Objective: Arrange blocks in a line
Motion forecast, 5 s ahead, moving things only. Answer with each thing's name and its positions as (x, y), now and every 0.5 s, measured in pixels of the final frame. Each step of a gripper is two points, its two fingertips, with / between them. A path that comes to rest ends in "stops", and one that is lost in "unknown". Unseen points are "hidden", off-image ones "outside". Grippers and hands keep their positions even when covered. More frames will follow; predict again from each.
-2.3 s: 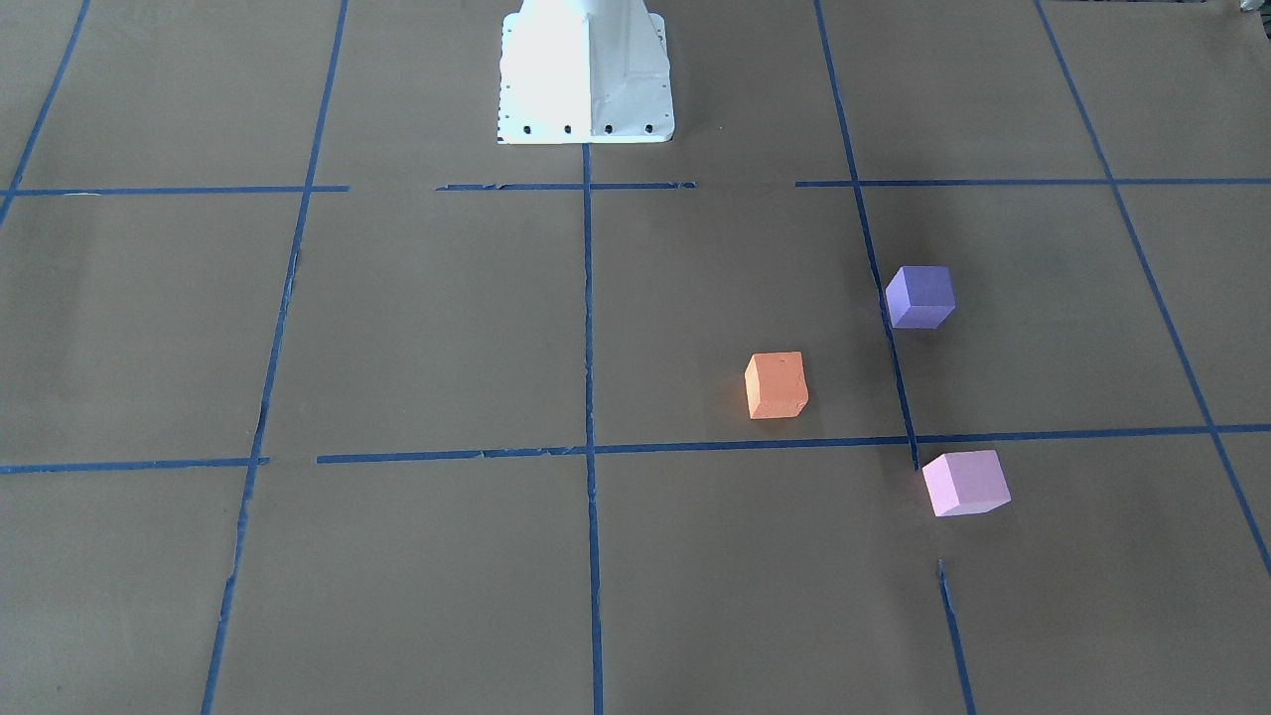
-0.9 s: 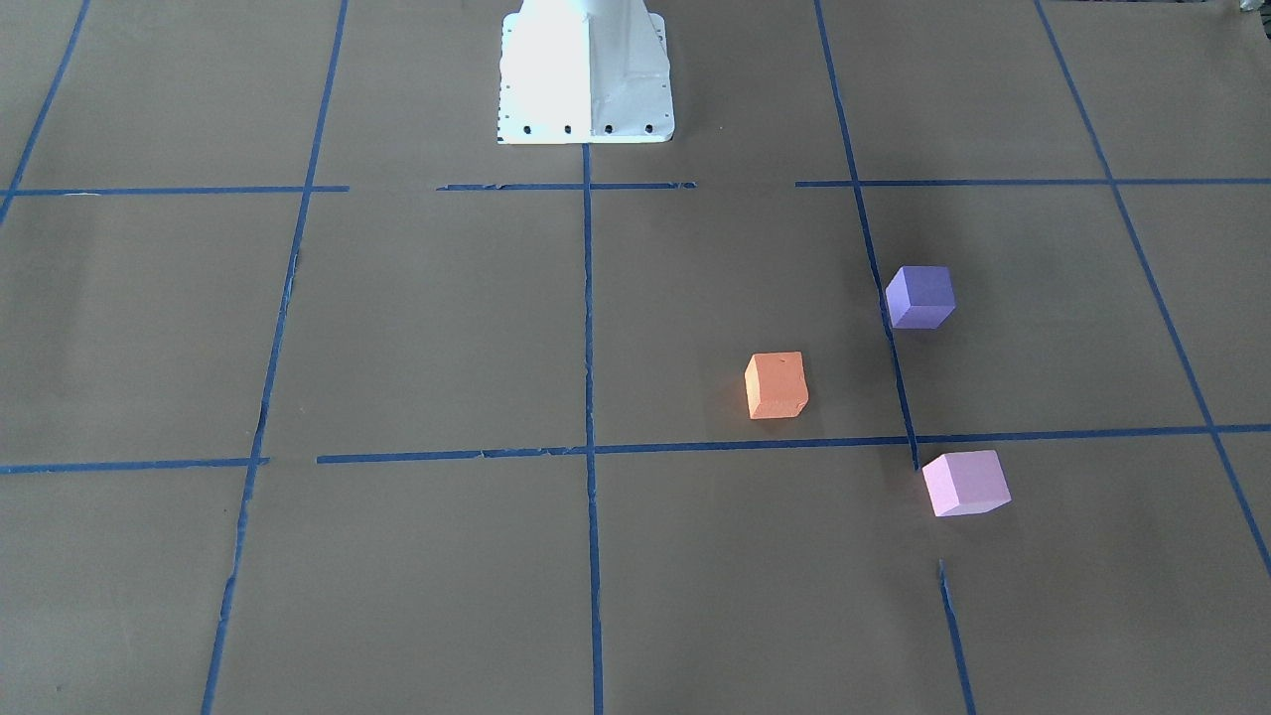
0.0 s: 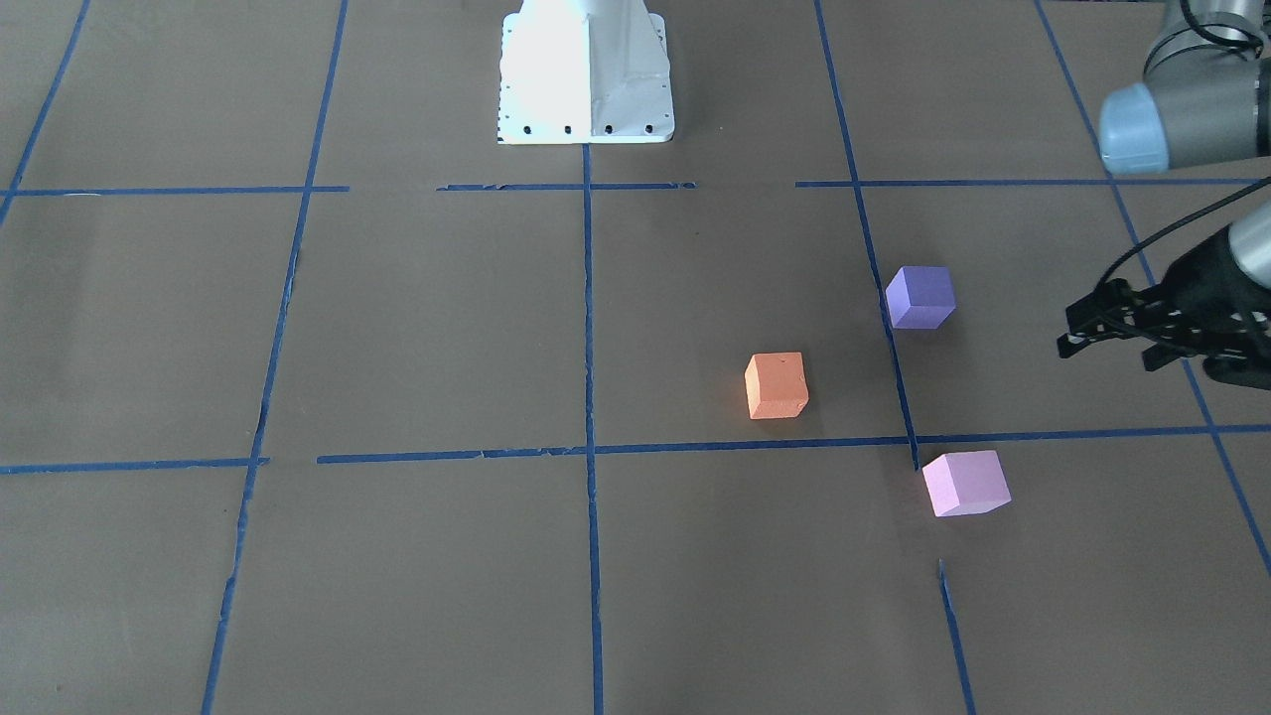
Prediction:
orange block: (776, 385) (776, 385) (776, 385) (776, 385) (776, 385) (776, 385) (776, 385) (776, 386) (775, 387) (840, 384) (911, 381)
robot's left gripper: (1139, 367)/(1059, 353) (958, 361)/(881, 347) (865, 373)/(792, 364) (839, 380)/(767, 380) (814, 372)/(744, 373) (809, 380)/(741, 382) (805, 387)/(738, 388) (796, 390)/(738, 390) (785, 392)/(745, 391) (864, 381)/(822, 382) (982, 373)/(939, 373)

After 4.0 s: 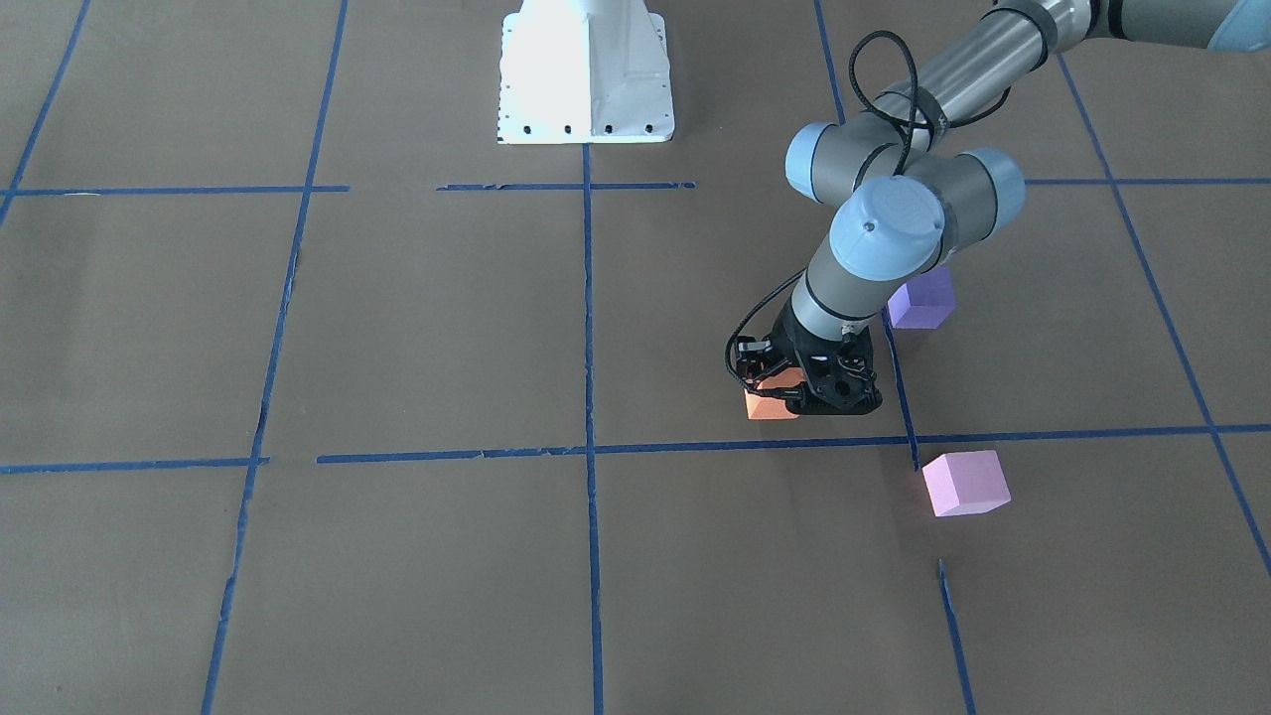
orange block: (775, 387) (845, 384) (915, 381) (982, 377) (963, 377) (947, 378) stops
robot's left gripper: (787, 392)/(747, 391) (872, 380)/(830, 381) (985, 372)/(942, 372) (995, 380)/(954, 380) (974, 389)/(935, 388) (956, 384)/(918, 383) (952, 384)/(914, 383) (951, 385)/(913, 385) (949, 388)/(912, 387) (950, 388)/(913, 388) (964, 388)/(906, 388)

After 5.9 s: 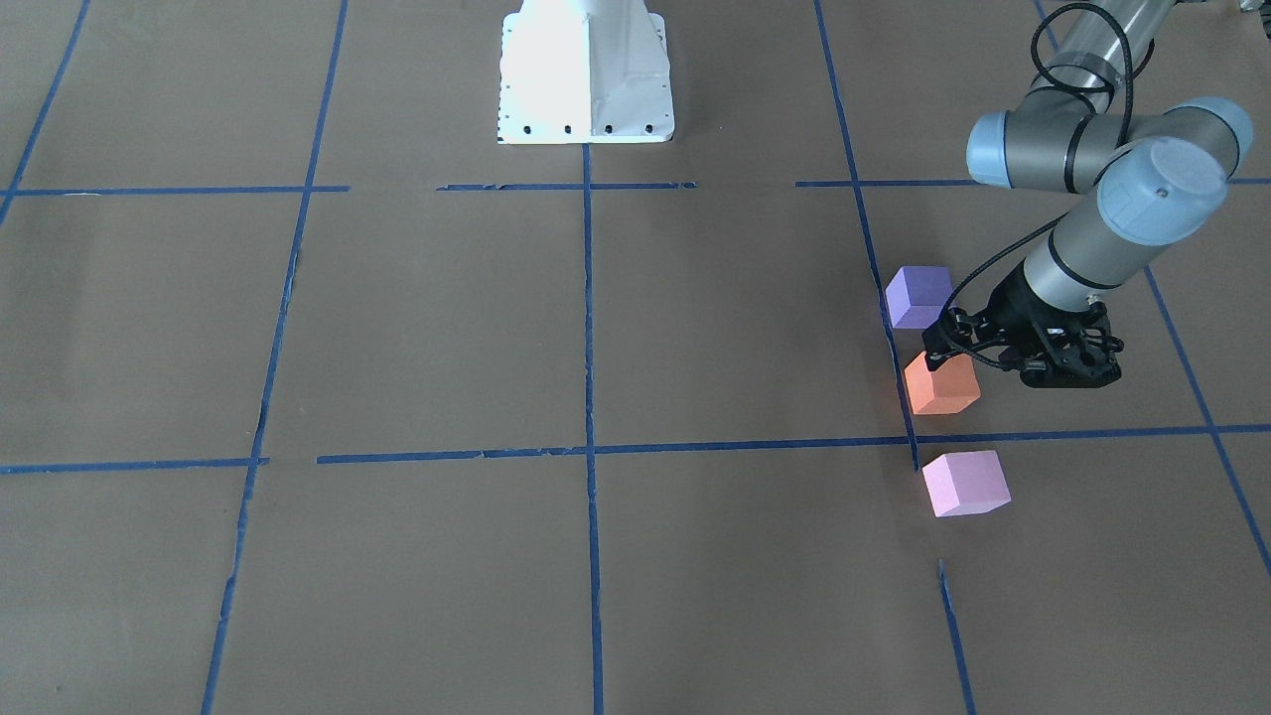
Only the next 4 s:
robot's left gripper: (997, 371)/(928, 370) (1089, 333)/(1010, 337) (1213, 338)/(1127, 333) outside outside outside outside stops

